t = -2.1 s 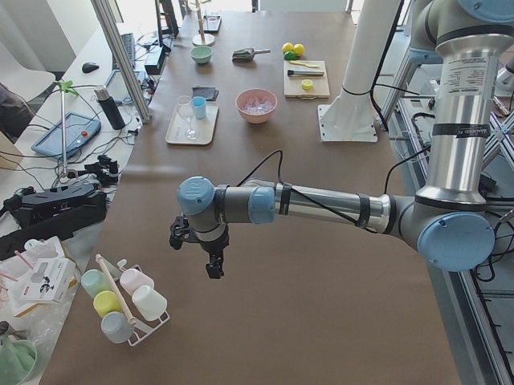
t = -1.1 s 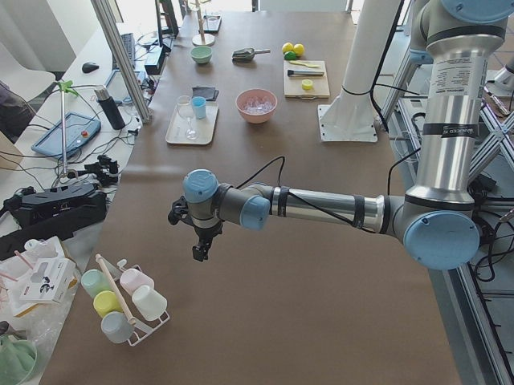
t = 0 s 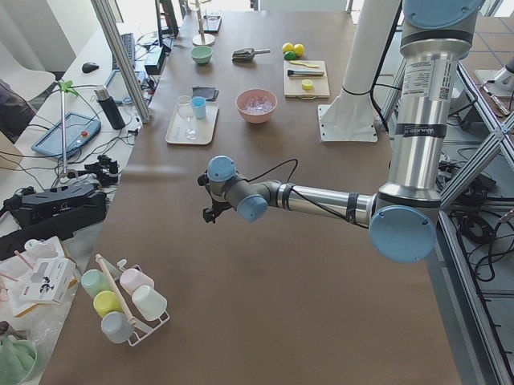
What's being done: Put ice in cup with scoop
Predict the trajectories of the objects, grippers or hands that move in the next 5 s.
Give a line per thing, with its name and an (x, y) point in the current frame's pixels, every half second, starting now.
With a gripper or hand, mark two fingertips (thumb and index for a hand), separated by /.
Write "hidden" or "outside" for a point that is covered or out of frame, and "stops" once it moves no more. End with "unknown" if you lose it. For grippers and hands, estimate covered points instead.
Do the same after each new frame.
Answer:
robot's left gripper: (214, 221)/(234, 210) (224, 197)/(244, 189) (236, 168)/(256, 163) (246, 152)/(265, 150) (250, 141)/(268, 141) (250, 133)/(268, 135) (253, 129)/(271, 131) (248, 126)/(266, 128) (243, 129)/(261, 130) stops
robot's right gripper: (254, 10)/(256, 4) (254, 18)/(257, 13) (258, 28)/(260, 23) (260, 38)/(262, 32) (262, 47)/(264, 40) (263, 53)/(264, 46) (263, 56)/(265, 49) (267, 57)/(268, 51) (267, 58)/(268, 54) stops

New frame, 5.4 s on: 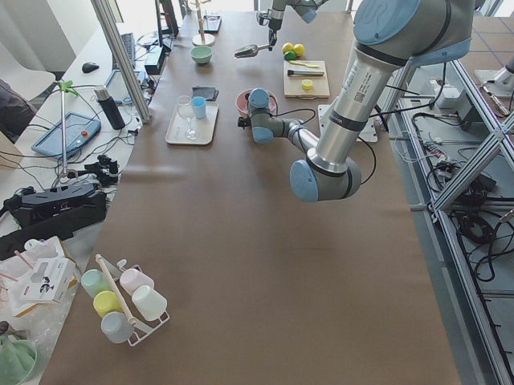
metal scoop: (249, 51) (244, 45) (240, 39) (243, 44) (248, 51) (253, 53) (254, 61) (254, 71) (256, 77) (259, 80) (261, 83)
robot's right gripper: (271, 52)/(271, 50) (266, 42)/(265, 40) (261, 33)/(259, 31) (265, 27)/(263, 26) (264, 37)/(261, 35) (269, 34)/(266, 33) (269, 40)/(265, 39) (267, 49)/(263, 48) (267, 54)/(264, 52) (270, 58)/(266, 57) (271, 60)/(267, 59)

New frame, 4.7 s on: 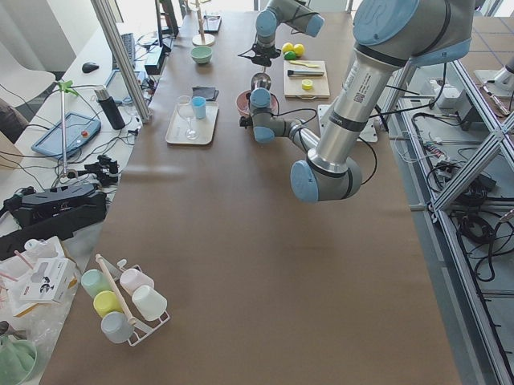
metal scoop: (261, 82) (261, 83) (260, 86) (259, 89) (259, 93) (259, 96) (258, 97) (257, 95) (254, 90) (252, 88) (251, 86)
robot's right gripper: (271, 60)/(267, 59) (270, 61)/(266, 60) (268, 66)/(264, 65) (266, 71)/(262, 70) (266, 74)/(262, 73) (266, 77)/(262, 76) stops

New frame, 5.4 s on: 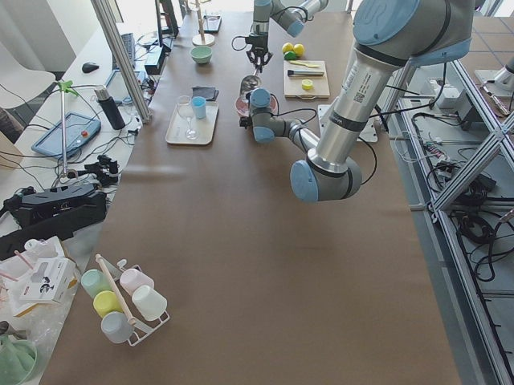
metal scoop: (251, 85) (237, 79) (224, 74) (214, 71) (209, 73) (207, 75) (207, 75) (208, 74) (207, 75) (208, 68) (211, 58)
robot's left gripper: (246, 128)/(263, 127) (246, 127)/(263, 127) (246, 134)/(264, 133) (247, 131)/(265, 129) (242, 129)/(262, 127) (231, 140)/(252, 136) (207, 169)/(230, 160) (215, 216)/(234, 196) (220, 257)/(234, 231) (221, 265)/(233, 238) (221, 267)/(233, 240)
robot's right gripper: (262, 74)/(259, 73) (255, 65)/(252, 64) (245, 59)/(243, 58) (237, 62)/(234, 60) (233, 64)/(230, 62) (230, 65)/(228, 63) (232, 63)/(230, 61) (231, 60)/(229, 58) (229, 59)/(227, 57) (230, 57)/(227, 55) (235, 49)/(233, 47)

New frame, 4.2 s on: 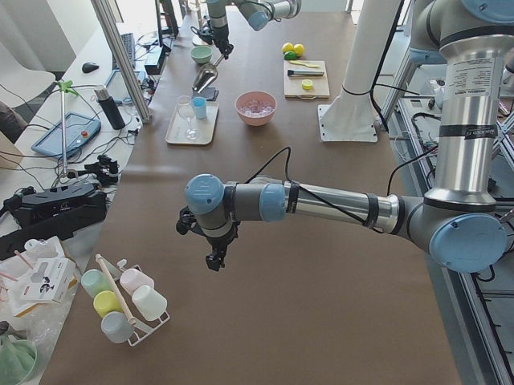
metal scoop: (206, 75) (209, 65) (212, 55) (218, 42) (226, 33) (233, 29) (238, 33) (241, 40) (244, 44) stops
person's hand: outside outside (28, 138)/(35, 141) (28, 138)/(35, 141) (22, 133)/(28, 137) (10, 124)/(14, 129) outside outside (26, 136)/(29, 143) stops
robot's left gripper: (221, 264)/(234, 237) (221, 266)/(233, 239) (222, 267)/(234, 240) (223, 268)/(234, 241) (224, 269)/(235, 242) (223, 271)/(231, 243) (217, 281)/(226, 253) stops
robot's right gripper: (229, 59)/(226, 57) (231, 56)/(228, 54) (236, 44)/(234, 42) (241, 34)/(240, 32) (251, 25)/(251, 23) (257, 25)/(257, 23) (258, 32)/(259, 30) (261, 38)/(261, 37) (262, 40)/(263, 38) (262, 41)/(263, 34) (258, 33)/(259, 26)

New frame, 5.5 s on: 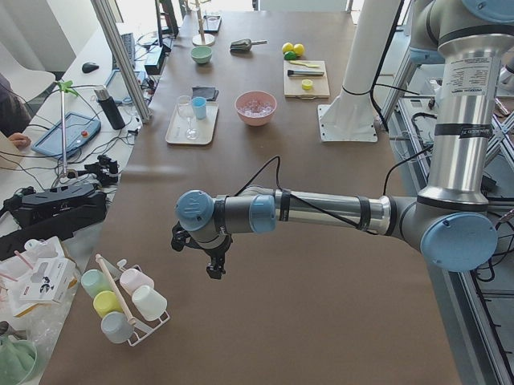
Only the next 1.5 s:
robot's left gripper: (222, 271)/(229, 243) (221, 270)/(228, 241) (218, 274)/(224, 244) (218, 281)/(224, 250)

